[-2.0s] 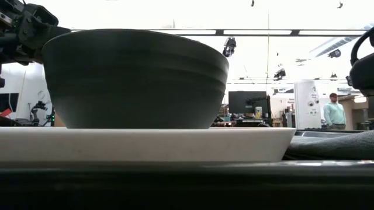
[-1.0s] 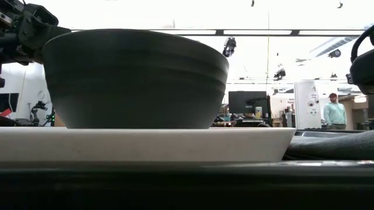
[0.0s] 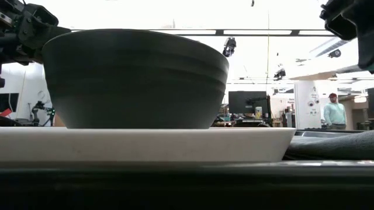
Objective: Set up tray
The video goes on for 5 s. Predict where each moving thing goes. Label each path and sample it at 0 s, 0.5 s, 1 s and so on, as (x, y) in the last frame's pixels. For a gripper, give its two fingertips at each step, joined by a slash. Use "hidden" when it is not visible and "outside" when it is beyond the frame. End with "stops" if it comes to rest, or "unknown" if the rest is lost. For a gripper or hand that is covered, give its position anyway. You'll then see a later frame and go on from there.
knife with light blue handle: (351, 69) (344, 73) (338, 94) (330, 106) (329, 111) (330, 116) (332, 124) (328, 119) (322, 129) (318, 137) (318, 137)
robot's left gripper: (85, 48)/(74, 39) (85, 49)/(74, 40) (86, 51)/(74, 42) (86, 52)/(75, 44) (87, 55)/(75, 46) (88, 61)/(76, 52) stops
robot's right gripper: (369, 69)/(371, 69) (356, 71)/(358, 72) (348, 95)/(350, 96) (331, 106)/(333, 107) (335, 120)/(337, 120) (330, 116)/(332, 117) (335, 125)/(337, 126) (333, 123)/(334, 124) (305, 130)/(307, 131) (302, 135)/(304, 136) (288, 128)/(309, 140)

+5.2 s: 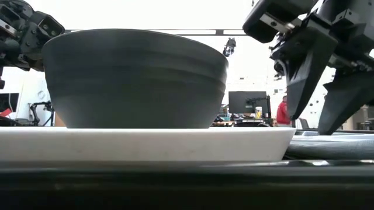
robot's right gripper: (292, 116)/(317, 130) (373, 93)/outside outside outside outside outside outside outside outside outside outside

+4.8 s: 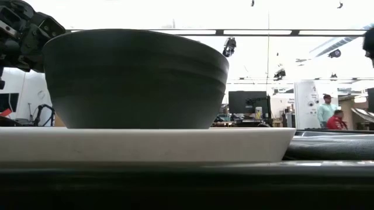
spoon with teal handle: (368, 116) (361, 105) (354, 95) (347, 87) (344, 90) (345, 98) (343, 105) (345, 113) (344, 117) (348, 130) (344, 135)
robot's right gripper: outside outside outside (356, 92)/(360, 94) (348, 93)/(351, 96) (362, 105)/(366, 108) (345, 110)/(349, 112) (350, 112)/(354, 115) (357, 123)/(361, 125) (367, 139)/(372, 141) (356, 136)/outside

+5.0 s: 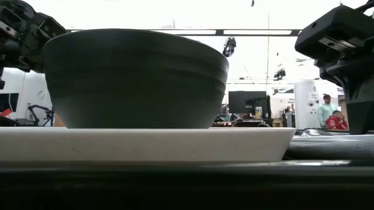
robot's right gripper: (356, 136)/outside (355, 112)/outside outside outside outside outside outside outside outside outside outside

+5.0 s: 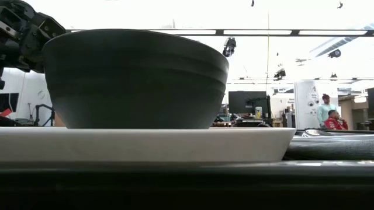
fork with light blue handle: hidden hidden hidden hidden hidden hidden hidden (359, 88) (343, 84) (331, 88) (328, 100)
robot's right gripper: outside outside outside outside outside outside outside outside (350, 89)/(352, 90) (343, 92)/(346, 94) (345, 109)/(348, 111)

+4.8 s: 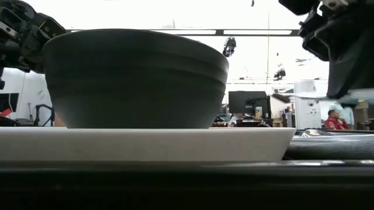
fork with light blue handle: (328, 96) (328, 106) (328, 117) (328, 125) (327, 129) (327, 132) (327, 135) stops
robot's left gripper: (88, 66)/(77, 58) (88, 66)/(77, 58) (88, 67)/(77, 59) (88, 67)/(77, 59) (88, 67)/(77, 59) (88, 72)/(77, 64) (88, 72)/(77, 64) (88, 72)/(77, 64) (88, 73)/(77, 65) stops
robot's right gripper: (340, 98)/(342, 100) (348, 118)/(351, 119) (346, 126)/(349, 128) (344, 129)/(347, 131) (347, 143)/(350, 145) (349, 152)/(353, 154) (341, 149)/(356, 156) (311, 103)/(321, 109) (284, 3)/(288, 13) outside outside

